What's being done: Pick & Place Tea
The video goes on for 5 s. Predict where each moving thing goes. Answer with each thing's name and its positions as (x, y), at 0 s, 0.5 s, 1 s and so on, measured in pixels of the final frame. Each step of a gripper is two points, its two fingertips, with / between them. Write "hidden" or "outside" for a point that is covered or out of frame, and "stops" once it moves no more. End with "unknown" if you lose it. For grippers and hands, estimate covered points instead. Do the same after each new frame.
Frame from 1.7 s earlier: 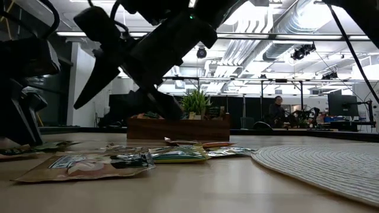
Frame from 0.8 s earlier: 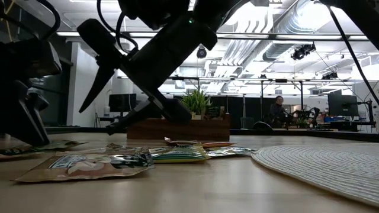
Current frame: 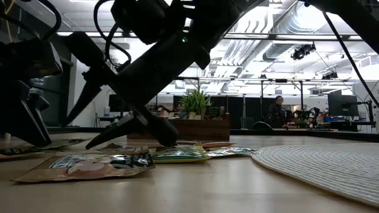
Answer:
green tea packet: (60, 144) (92, 111) (124, 78) (155, 46) (167, 58) (178, 70) (189, 82) (184, 94) (182, 104) (187, 105) (191, 109)
robot's left gripper: (41, 151)/(36, 151) (41, 151)/(35, 150) (53, 108)/(49, 105) (75, 87)/(74, 83) (86, 88)/(87, 84) (92, 105)/(94, 101) (91, 107)/(92, 102) (88, 109)/(88, 105) (86, 110)/(86, 106) stops
robot's right gripper: (70, 127)/(91, 145) (80, 140)/(81, 140) (110, 134)/(110, 134) (169, 45)/(169, 45) (203, 39)/(203, 39) (210, 67)/(210, 67) (201, 79)/(201, 79) (192, 91)/(192, 91) (193, 100)/(193, 100) (196, 101)/(196, 101) (204, 109)/(204, 109)

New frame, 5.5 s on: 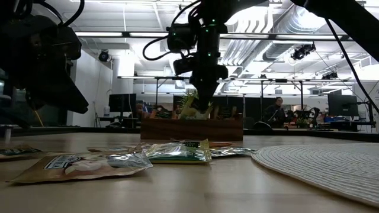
green tea packet: (195, 112) (192, 121) hidden hidden hidden hidden hidden hidden hidden hidden hidden
tan tea packet: (185, 142) (185, 142) (185, 142) (185, 142) (185, 142) (185, 142) (185, 142) (184, 142) (181, 140) (184, 129) (195, 95)
robot's left gripper: (85, 111)/(85, 106) (84, 112)/(84, 107) (84, 111)/(83, 108) (79, 114)/(77, 110) (72, 116)/(68, 113) (70, 117)/(65, 114) stops
robot's right gripper: (205, 109)/(204, 109) (202, 105)/(201, 104) (201, 82)/(199, 85) (196, 96)/(193, 99) (193, 122)/(189, 121) (186, 122)/(183, 121) (190, 133)/(186, 131) (190, 141)/(187, 139) (192, 153)/(191, 153) (186, 146)/(186, 146) (199, 96)/(199, 96)

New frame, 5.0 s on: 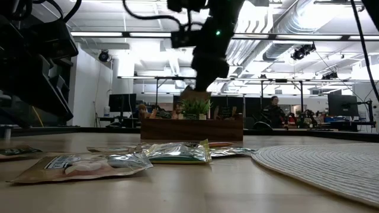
tan tea packet: (195, 95) (226, 109) (230, 114) (227, 115) (225, 116) (225, 117) (225, 119) (225, 119) (224, 122) (224, 123) hidden
robot's right gripper: (199, 96)/(199, 96) (229, 105)/(229, 105) (233, 108)/(233, 108) (227, 109)/(227, 109) (223, 111)/(223, 111) (224, 112)/(224, 112) (225, 112)/(224, 110) (225, 113)/(224, 110) (224, 115)/(223, 113) (225, 111)/(225, 105) (207, 70)/(211, 73)

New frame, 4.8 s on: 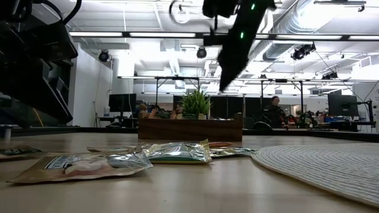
brown tea packet: (13, 153) (13, 153) (13, 153) (13, 153) (12, 155) (10, 158) (10, 160) (20, 156) (30, 153) (97, 97) (153, 30)
robot's left gripper: (68, 120)/(63, 118) (55, 125)/(48, 122) outside outside (40, 102)/outside (39, 150)/outside outside outside (24, 163)/(24, 163) (106, 93)/(106, 93) (159, 8)/(159, 8)
robot's right gripper: (221, 91)/(223, 87) (183, 47)/(189, 56) (160, 47)/(170, 63) (204, 48)/(207, 69) (248, 39)/(249, 53) (250, 42)/(252, 55) (253, 39)/(255, 53) (255, 36)/(258, 51) (254, 35)/(257, 50) (216, 18)/(227, 36) outside/(188, 10)

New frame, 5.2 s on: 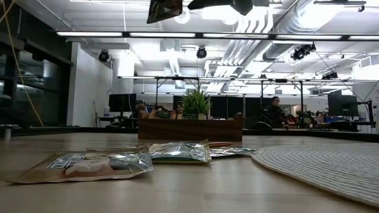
brown tea packet: (165, 8) (165, 8) (167, 5) (169, 3) (172, 3) (179, 14) (197, 37) (216, 60) (227, 77) (228, 92) (223, 106)
robot's left gripper: outside outside outside outside outside outside (132, 8)/(130, 13) (105, 37)/(104, 41) (102, 54)/(101, 56) (112, 45)/(112, 45) (112, 45)/(113, 44)
robot's right gripper: outside/(188, 7) outside outside outside outside outside (197, 16)/(197, 16) (218, 48)/(218, 48) (232, 67)/(232, 67) (229, 78)/(229, 78) (222, 98)/(222, 98)

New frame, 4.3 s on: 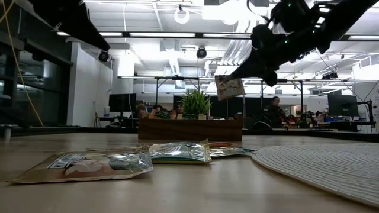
brown tea packet: (230, 86) (225, 101) (220, 115) (220, 115) (220, 124) stops
robot's right gripper: (233, 75)/(233, 75) (223, 90)/(223, 90) (222, 100)/(222, 100) (223, 101)/(223, 101) (223, 101)/(225, 105) (221, 66)/(222, 73) (240, 69)/(237, 76) (234, 91)/(229, 96) (230, 105)/(237, 116) (224, 112)/(239, 128) (227, 122)/(245, 140)

